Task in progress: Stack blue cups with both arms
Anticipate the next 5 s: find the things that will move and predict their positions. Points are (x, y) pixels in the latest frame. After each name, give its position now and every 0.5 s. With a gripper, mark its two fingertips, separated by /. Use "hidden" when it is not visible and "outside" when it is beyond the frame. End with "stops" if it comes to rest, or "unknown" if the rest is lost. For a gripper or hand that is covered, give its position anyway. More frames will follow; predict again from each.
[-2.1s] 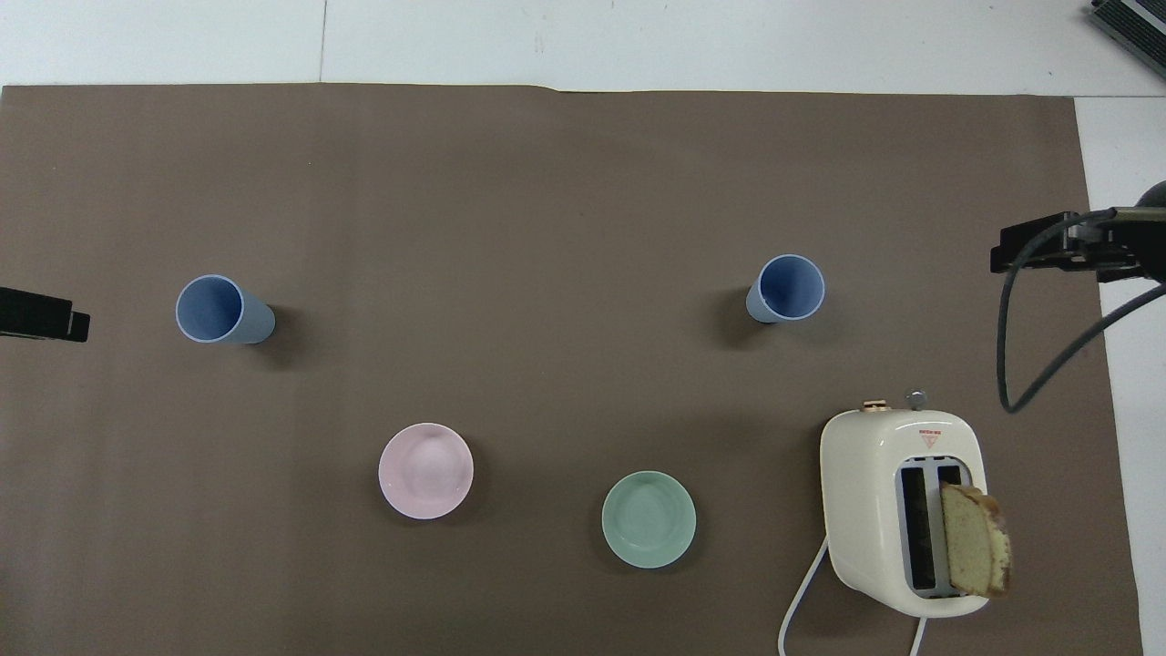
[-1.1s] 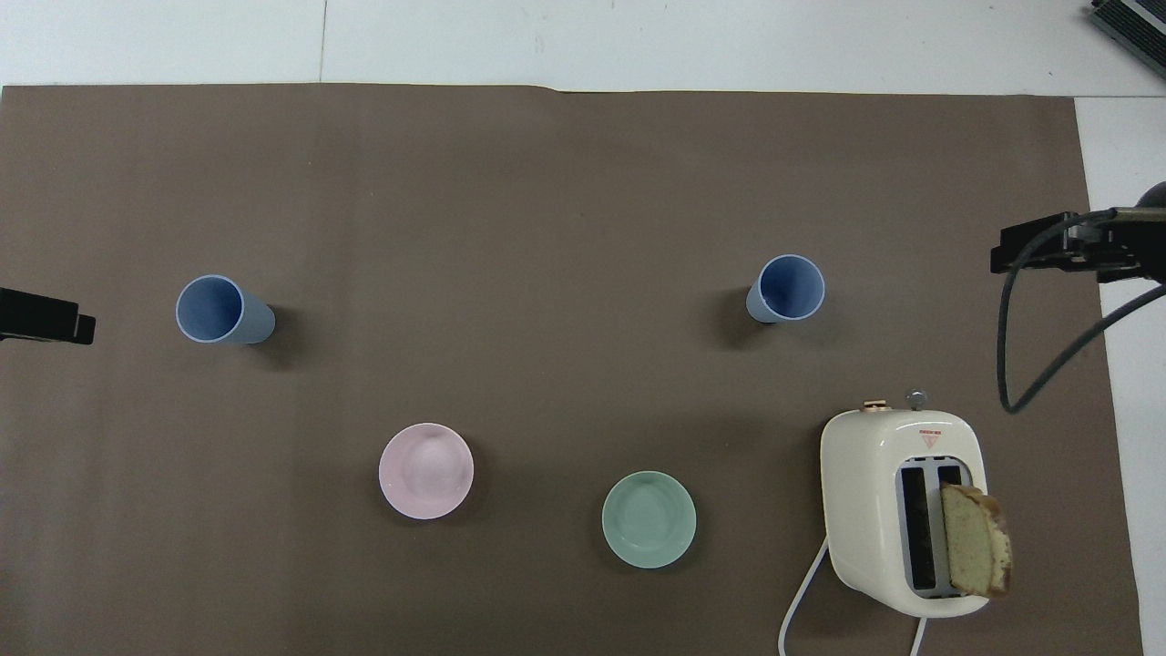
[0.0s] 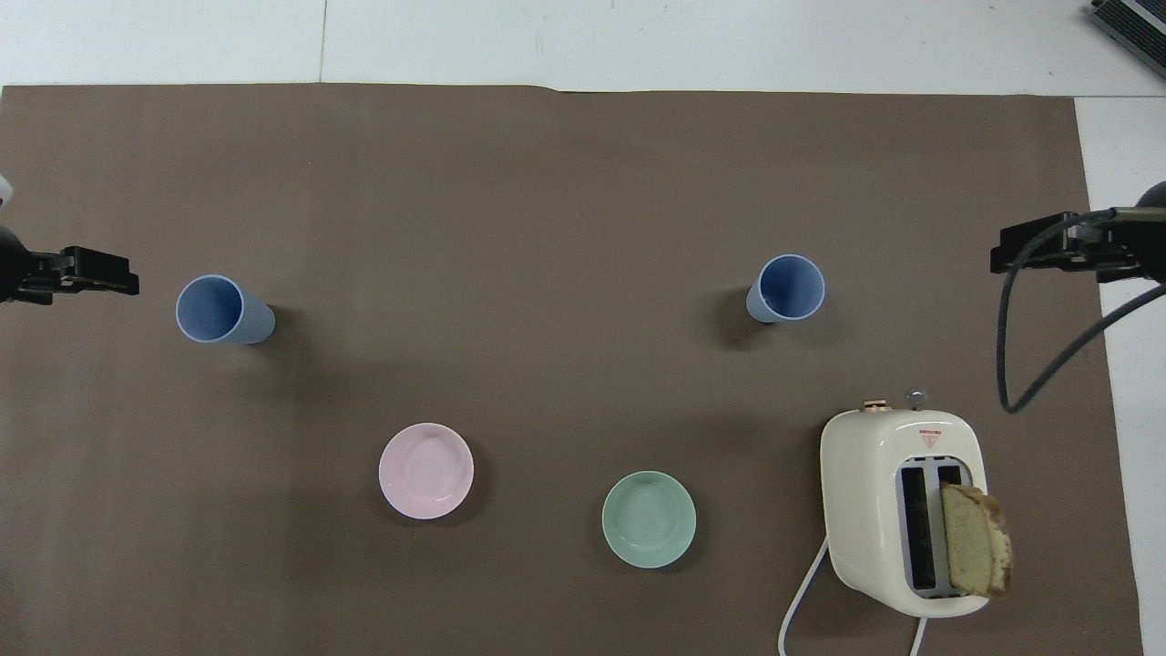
blue cup: (224, 312) (224, 312) (224, 312) (224, 310) (227, 288) (315, 269) (435, 281) (505, 287) (528, 297) stops
robot's left gripper: (117, 286)/(32, 296) (178, 289)/(108, 305) (196, 304)/(127, 323) (189, 314)/(153, 324) (174, 298)/(171, 299) (269, 281)/(266, 282) (405, 292)/(402, 293) (481, 295)/(478, 296) (499, 307)/(496, 308) (511, 305)/(487, 314) (480, 272)/(412, 297)
robot's right gripper: (1098, 269)/(998, 261) (1098, 269)/(998, 261) (1098, 269)/(998, 261) (1098, 269)/(998, 261) (1098, 269)/(998, 261) (1098, 269)/(998, 261) (1098, 269)/(998, 261) (1098, 269)/(998, 261) (1098, 269)/(998, 261) (1098, 269)/(998, 261) (1072, 263)/(975, 257)

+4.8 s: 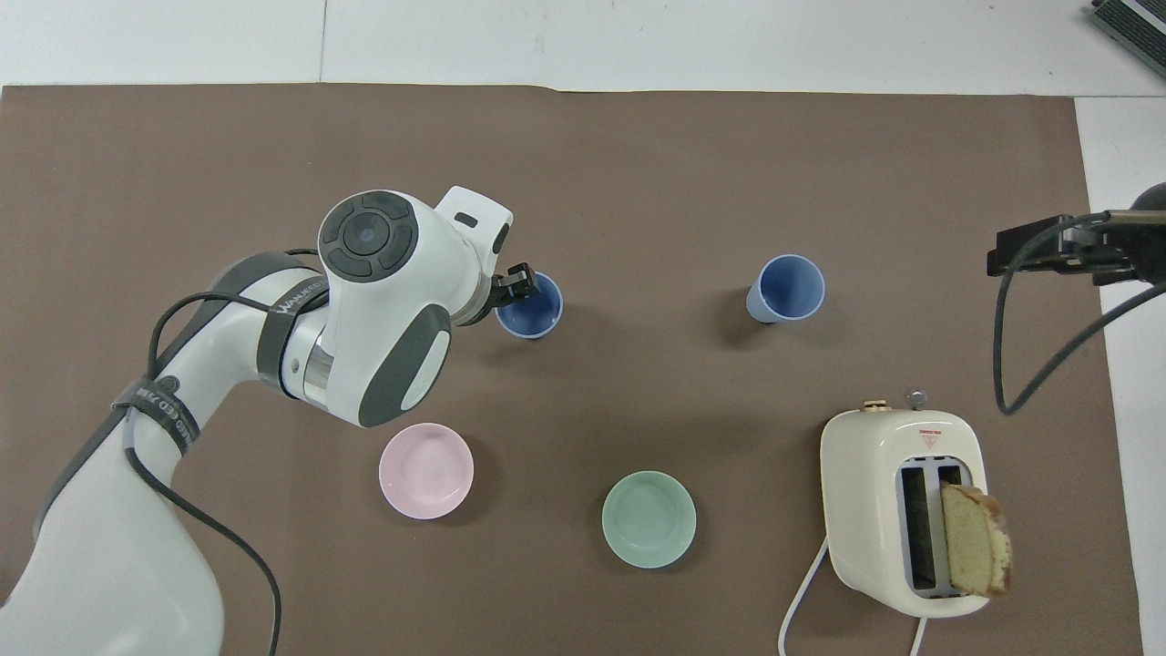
blue cup: (785, 290) (785, 290) (785, 290) (785, 290) (785, 290) (784, 288) (785, 269) (761, 245) (639, 266) (554, 274) (535, 277)
robot's left gripper: (514, 297)/(461, 316) (417, 259)/(344, 283) (265, 287)/(175, 287) (122, 330)/(13, 325) (86, 340)/outside (88, 351)/outside (76, 364)/outside stops
robot's right gripper: (1095, 272)/(995, 264) (1046, 266)/(954, 260) (956, 259)/(876, 257) (886, 263)/(817, 262) (854, 284)/(789, 285) (823, 293)/(790, 294) (812, 271)/(809, 271) (787, 250)/(784, 250) (664, 278)/(661, 278) (589, 282)/(586, 282) (570, 286)/(567, 286)

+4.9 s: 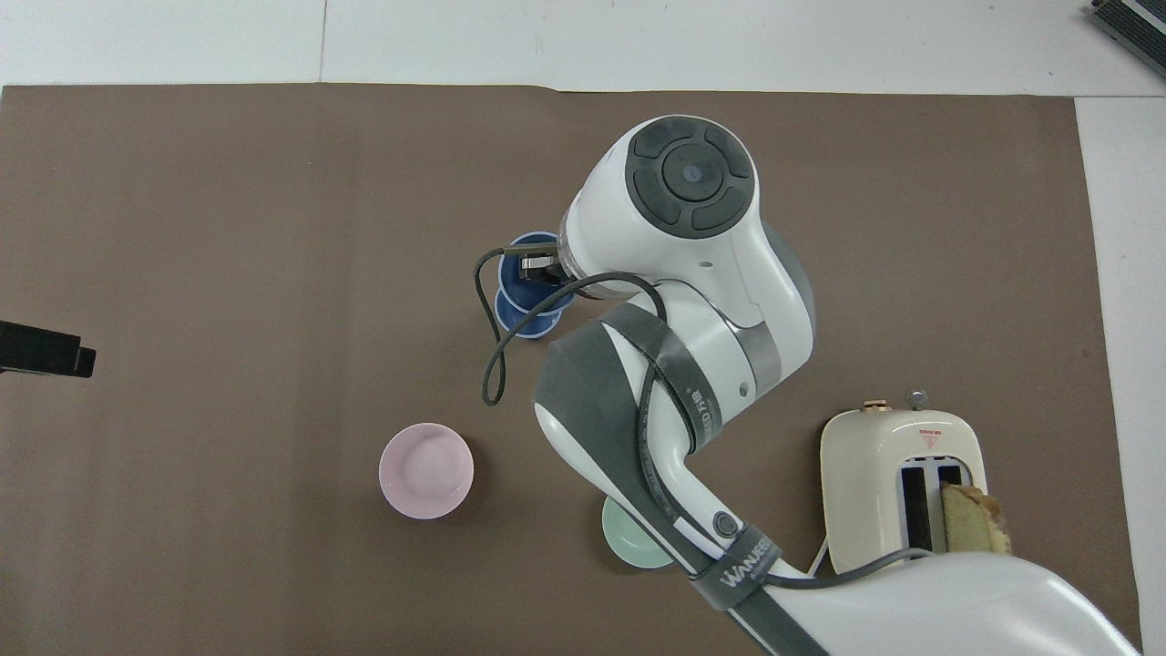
blue cup: (537, 275) (527, 284) (525, 289) (523, 293) stops
robot's right gripper: (575, 282)/(571, 282) (565, 293)/(562, 293) (566, 297)/(563, 297) (560, 301)/(558, 301) (564, 301)/(562, 301) (562, 301)/(559, 301) (569, 299)/(551, 300) (588, 298)/(551, 299) (694, 274)/(614, 279) (877, 244)/(783, 250) (1020, 251)/(914, 254)

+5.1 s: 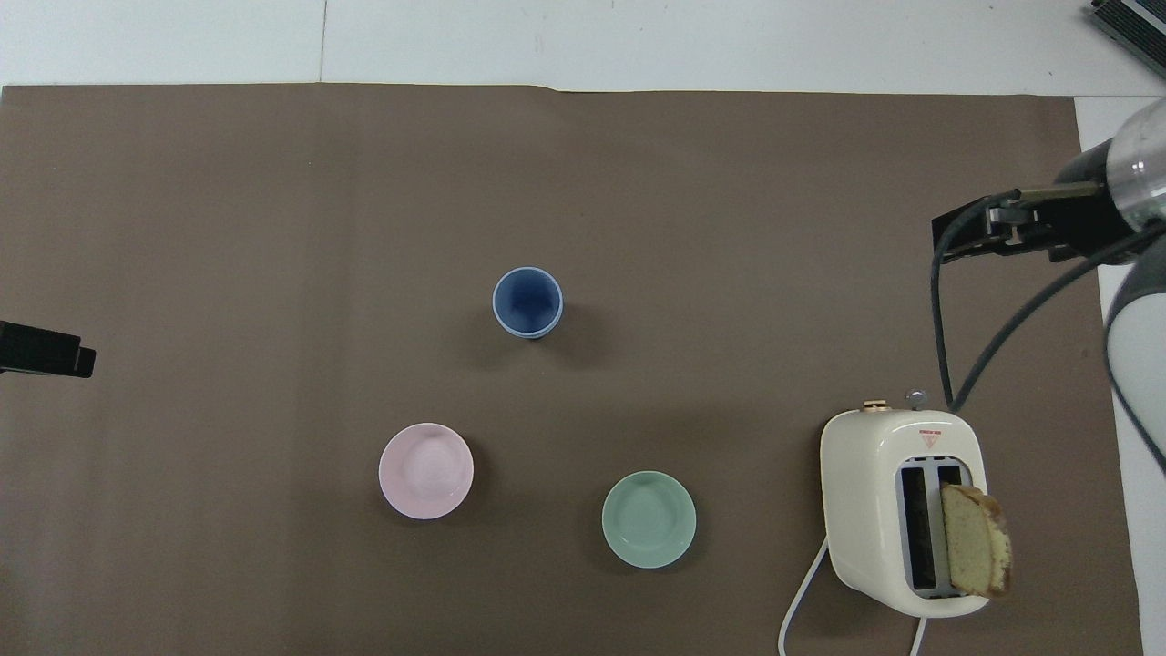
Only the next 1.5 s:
robot's right gripper: (1047, 249)/(940, 252) (1131, 263)/(1014, 267) outside/(1062, 277) outside/(1060, 283)

